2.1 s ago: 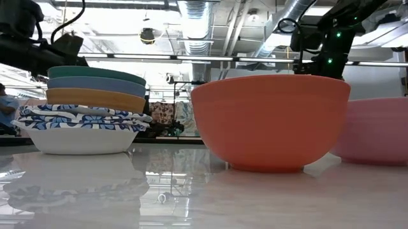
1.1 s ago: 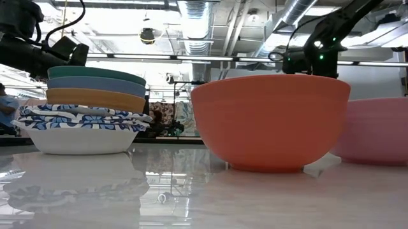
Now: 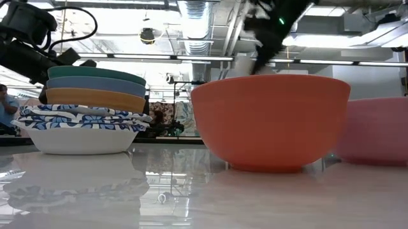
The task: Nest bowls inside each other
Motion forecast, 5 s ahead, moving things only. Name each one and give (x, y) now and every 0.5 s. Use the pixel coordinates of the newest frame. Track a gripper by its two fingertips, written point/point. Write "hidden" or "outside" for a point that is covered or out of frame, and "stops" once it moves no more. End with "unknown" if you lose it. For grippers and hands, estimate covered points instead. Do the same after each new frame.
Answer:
cream bowl: (255, 76) (175, 41) (96, 18) (105, 36) (107, 44) (105, 50) (102, 54) (99, 58) (99, 62) (102, 65) (102, 65)
robot's right gripper: (249, 75)/(249, 75) (157, 22)/(157, 22) (98, 19)/(98, 19) (114, 42)/(113, 42) (119, 56)/(118, 56) (118, 60)/(117, 60) (114, 56)/(110, 54) (97, 15)/(93, 14) outside (59, 37)/(59, 36) (87, 29)/(88, 29)

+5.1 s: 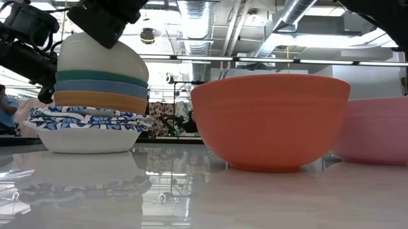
cream bowl: (102, 65) (102, 72) (102, 78) stops
coral red bowl: (270, 121) (270, 121) (270, 121) (270, 121) (270, 121) (270, 121) (270, 121) (270, 121) (270, 121) (237, 87) (180, 29)
robot's left gripper: (97, 101)/(97, 101) (97, 101)/(97, 101) (97, 101)/(97, 101) (100, 102)/(100, 102) (99, 102)/(99, 102) (94, 108)/(94, 108) stops
robot's right gripper: (88, 34)/(89, 33) (86, 44)/(86, 44) (73, 24)/(74, 24) (113, 38)/(114, 37) (225, 69)/(224, 69) (237, 48)/(232, 53) (251, 50)/(247, 56) (256, 66)/(253, 75) (250, 121)/(247, 125) (248, 125)/(248, 126) (189, 60)/(190, 60)

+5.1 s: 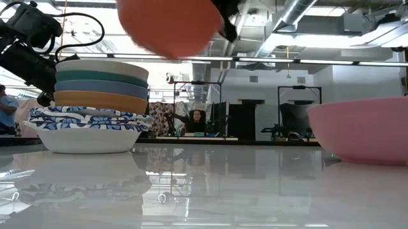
cream bowl: (101, 81) (101, 81) (101, 81) (101, 81) (109, 81) stops
coral red bowl: (169, 18) (152, 0) (108, 15) (104, 51) (111, 73) stops
green bowl: (101, 91) (101, 91) (101, 91) (101, 91) (109, 91) stops
blue bowl: (100, 101) (100, 101) (100, 101) (100, 101) (108, 100) stops
mustard orange bowl: (99, 111) (99, 111) (99, 111) (99, 111) (107, 110) stops
blue and white patterned cloth: (90, 120) (90, 120) (90, 120) (90, 120) (98, 120) stops
shallow white dish: (88, 137) (88, 137) (88, 137) (88, 137) (95, 137) stops
robot's right gripper: (181, 40)/(182, 40) outside (129, 24)/(129, 24) (126, 57)/(126, 58) (132, 65)/(136, 69) (127, 48)/(133, 53) (120, 44)/(121, 45) (172, 8)/(172, 9) (166, 20)/(166, 20) (139, 44)/(139, 44) (141, 50)/(141, 50)

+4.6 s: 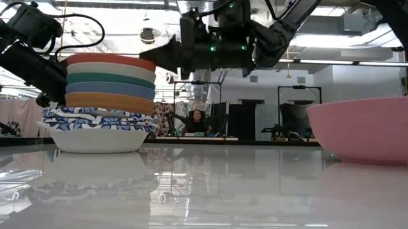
pink bowl: (376, 130) (376, 130) (376, 130) (376, 130) (376, 130) (376, 130) (376, 130) (352, 129) (260, 88) (217, 16) (164, 0)
robot's right gripper: (139, 51)/(140, 51) (141, 49)/(142, 49) (257, 78)/(258, 79) (320, 103)/(320, 104) (330, 116)/(328, 117) (336, 108)/(330, 112) (350, 122)/(343, 124) (338, 122)/(337, 122) (266, 96)/(267, 96) (226, 16)/(227, 16) (178, 0)/(178, 1)

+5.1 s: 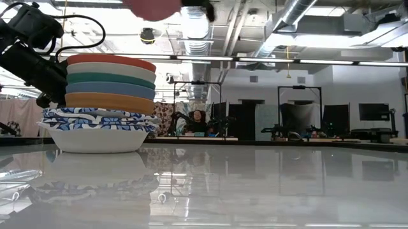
pink bowl: (152, 0) (137, 24) (123, 47) (115, 59) (113, 64) stops
robot's right gripper: (166, 1)/(166, 2) (136, 38)/(136, 38) (139, 59)/(140, 60) (141, 56)/(146, 61) outside/(125, 3) (121, 31)/(120, 34) (142, 27)/(141, 29) outside (208, 19)/(208, 20) (155, 23)/(155, 24) (151, 28)/(151, 29)

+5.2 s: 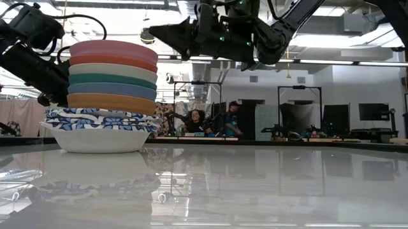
robot's left gripper: (94, 111)/(94, 111) (94, 111)/(94, 111) (94, 111)/(94, 111) (94, 111)/(94, 111) (94, 111)/(94, 111) (100, 85)/(100, 85) (103, 35)/(103, 35) (111, 54)/(111, 54) (111, 61)/(111, 61) (108, 57)/(108, 57) (103, 85)/(103, 85)
robot's right gripper: (150, 27)/(150, 28) (150, 21)/(150, 22) (147, 19)/(147, 19) (138, 27)/(138, 27) (135, 38)/(135, 39) outside outside outside (305, 7)/(304, 8) outside (335, 13)/(333, 15)

